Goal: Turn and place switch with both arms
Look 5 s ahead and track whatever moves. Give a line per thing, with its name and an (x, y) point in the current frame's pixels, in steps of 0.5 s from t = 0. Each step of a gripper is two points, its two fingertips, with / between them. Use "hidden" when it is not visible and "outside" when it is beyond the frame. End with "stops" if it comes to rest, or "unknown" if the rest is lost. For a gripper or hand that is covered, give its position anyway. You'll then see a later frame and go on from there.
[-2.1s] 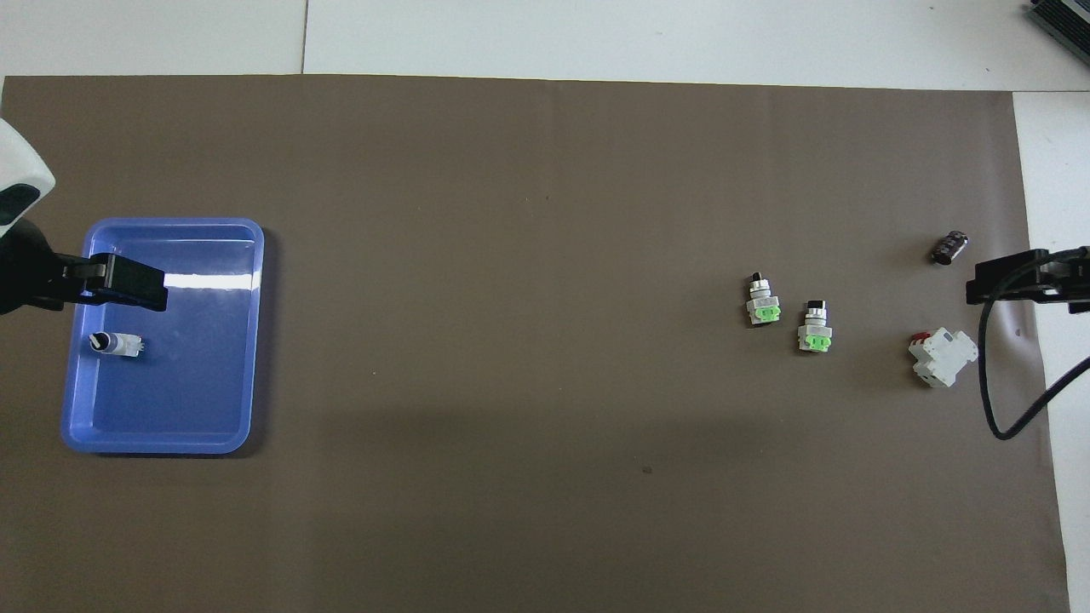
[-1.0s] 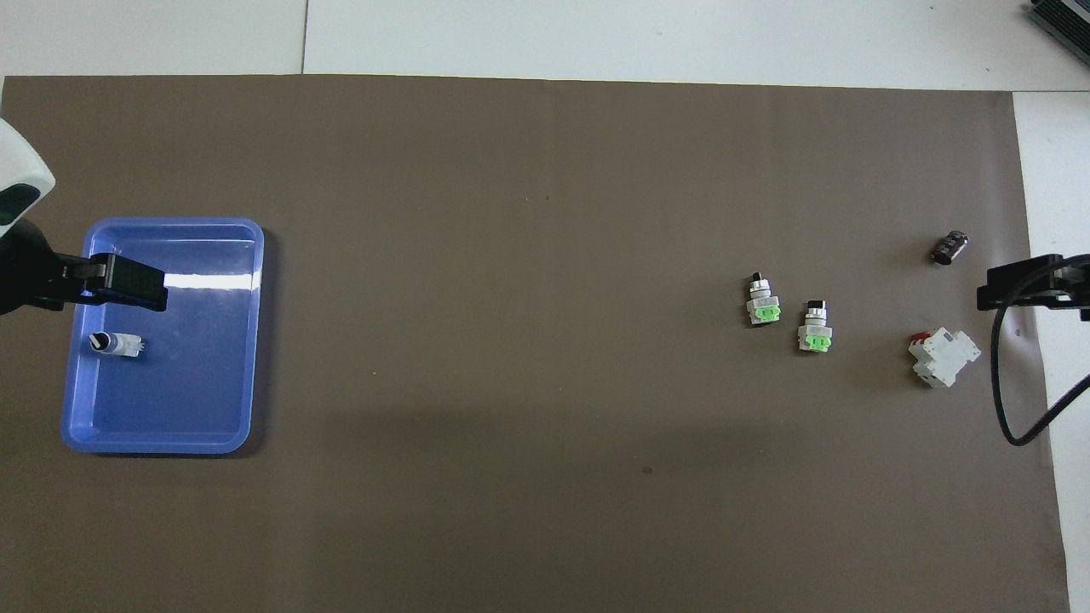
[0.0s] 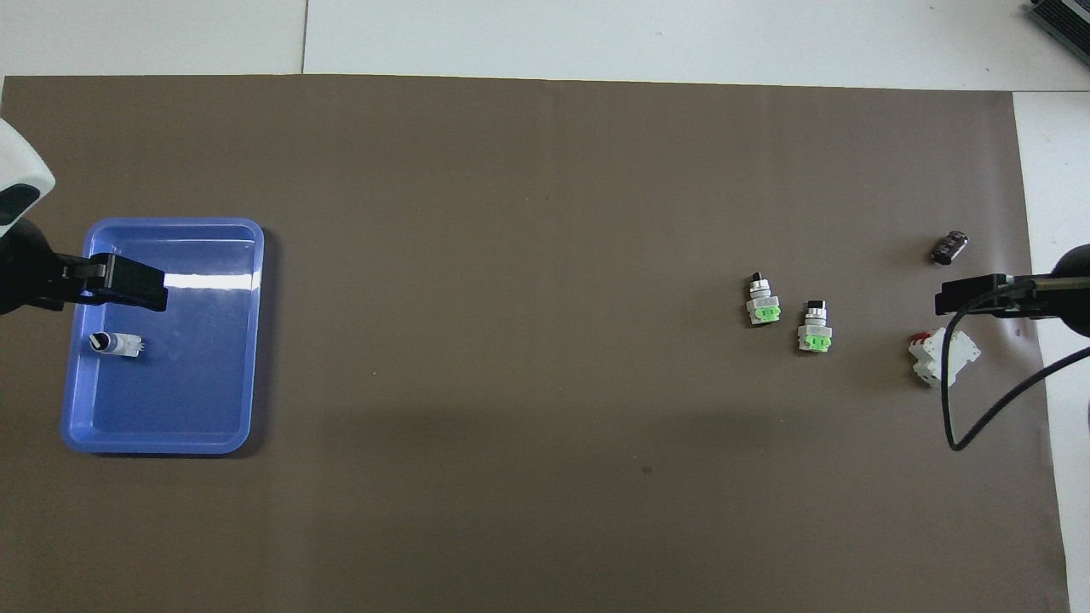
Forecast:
white and green rotary switch: (816, 329) (816, 329) (816, 329) (816, 329) (816, 328) (816, 325) (809, 310) (800, 289) (658, 297) (518, 305) (466, 305)
robot's left gripper: (162, 298)/(67, 298) (162, 298)/(67, 298) (162, 298)/(67, 298) (162, 298)/(67, 298) (162, 298)/(67, 298) (162, 298)/(67, 298) (162, 298)/(67, 298) (162, 297)/(67, 298) (141, 295)/(46, 298) (162, 293)/(73, 297) (223, 270)/(159, 293)
robot's right gripper: (1026, 305)/(938, 301) (898, 308)/(832, 313) (858, 320)/(799, 327) (852, 329)/(798, 336) (841, 331)/(798, 337) (831, 331)/(800, 335) (807, 318)/(785, 329) (812, 284)/(796, 307) (702, 280)/(693, 310) (530, 289)/(519, 322) (467, 287)/(454, 321)

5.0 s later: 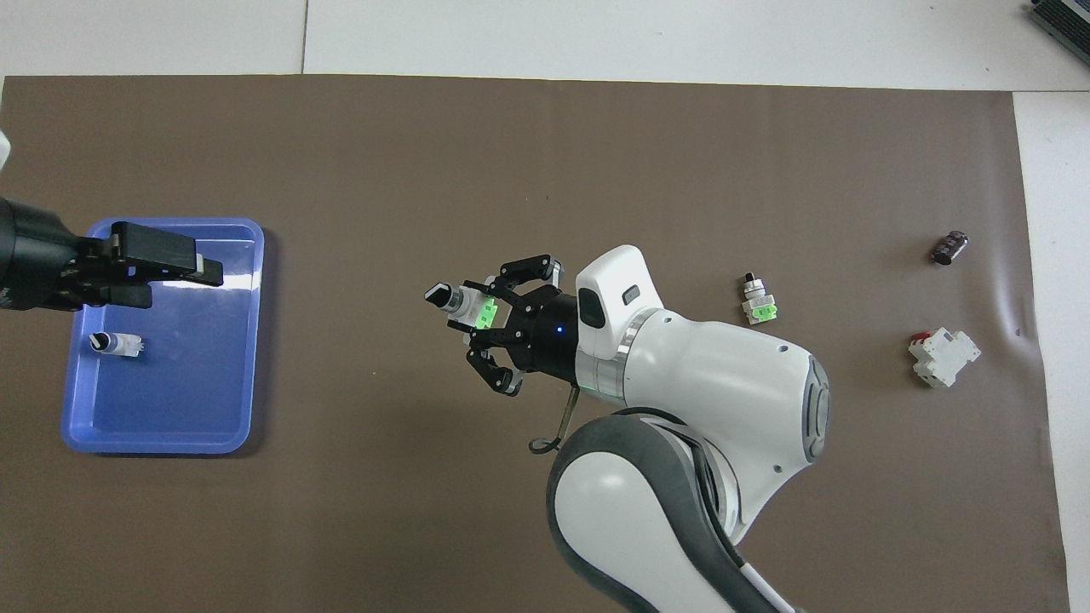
white and green rotary switch: (463, 305) (448, 310) (446, 310) (443, 313) (443, 310) (443, 308) (438, 313) (433, 320) stops
robot's left gripper: (227, 268)/(165, 292) (303, 252)/(263, 292) (348, 252)/(328, 297) (375, 261)/(366, 304) (373, 264)/(370, 302) (375, 257)/(377, 292) (371, 258)/(373, 293) (340, 282)/(345, 319) (336, 277)/(345, 310) (351, 267)/(368, 329) (375, 275)/(388, 326)
robot's right gripper: (467, 287)/(453, 321) (453, 291)/(439, 325) (447, 294)/(434, 328) (447, 294)/(433, 328) (449, 291)/(435, 325) (447, 292)/(433, 326) (438, 301)/(424, 335) stops

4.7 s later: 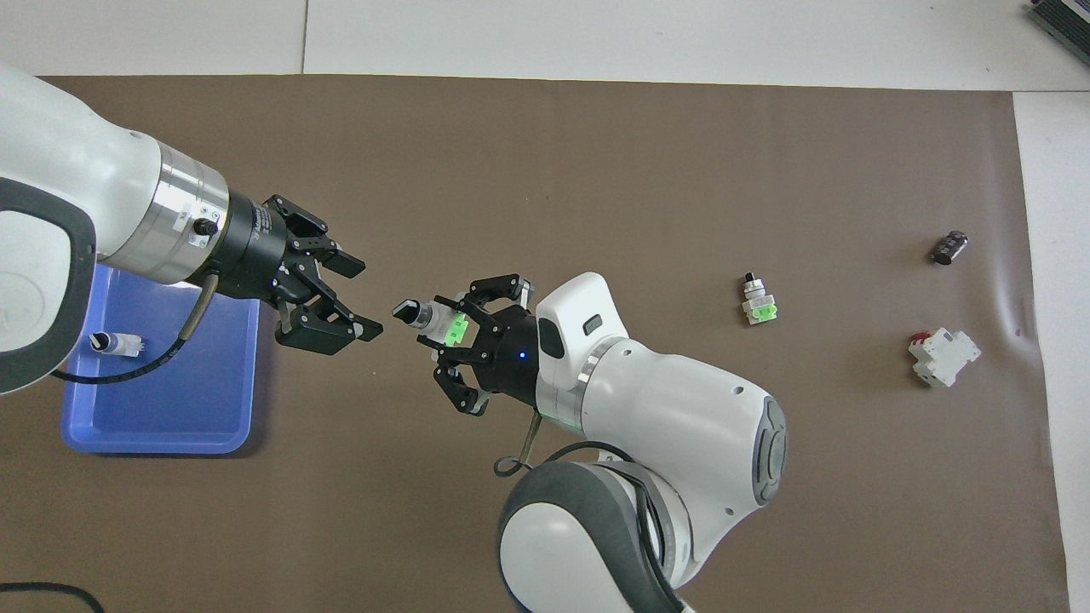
robot's left gripper: (361, 270)/(376, 328) (381, 278)/(393, 326) (397, 291)/(406, 325) (404, 306)/(408, 323) (401, 313)/(403, 325) (400, 317)/(401, 324) (400, 317)/(401, 324) (404, 314)/(402, 323) (408, 316)/(403, 324) stops

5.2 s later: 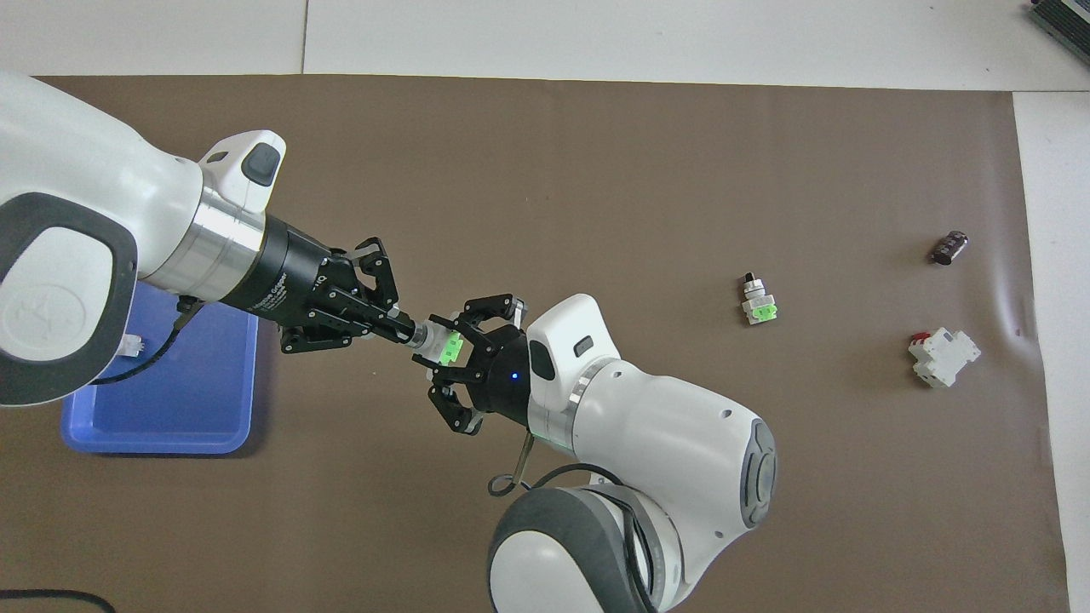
white and green rotary switch: (427, 339) (427, 341) (434, 367) (389, 348) (294, 290) (222, 282) (175, 297) (173, 312) (173, 325) (174, 335) (177, 339)
robot's left gripper: (407, 324)/(401, 329) (410, 331)/(404, 337) (417, 355)/(410, 360) (340, 312)/(334, 316) (248, 268)/(243, 272) (163, 276)/(156, 277) (163, 294)/(156, 295) (176, 316)/(170, 317) (155, 320)/(149, 322) (162, 324)/(156, 325) (168, 327)/(149, 329)
robot's right gripper: (433, 320)/(419, 354) (432, 324)/(415, 358) (448, 298)/(407, 373) (456, 293)/(415, 368) (535, 258)/(490, 322) (670, 200)/(628, 261) (781, 177)/(745, 243) (879, 170)/(832, 235) (930, 187)/(858, 232) (1055, 237)/(961, 256) outside/(1015, 282)

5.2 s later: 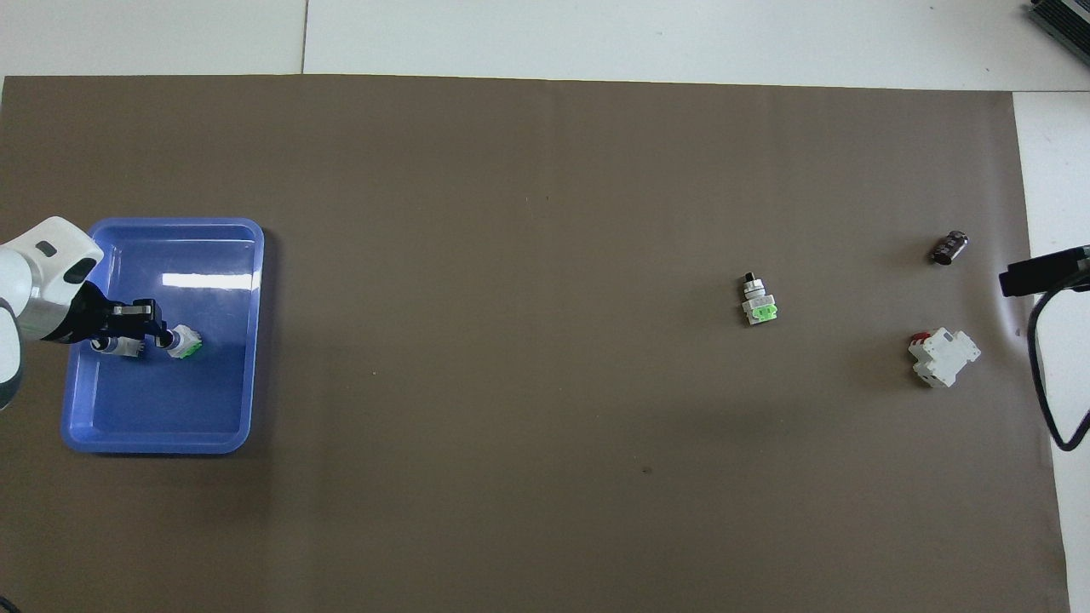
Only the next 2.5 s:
robot's left gripper: (172, 320)/(135, 325) (150, 267)/(97, 272) (128, 261)/(64, 261) (76, 275)/outside (72, 271)/outside (82, 252)/outside

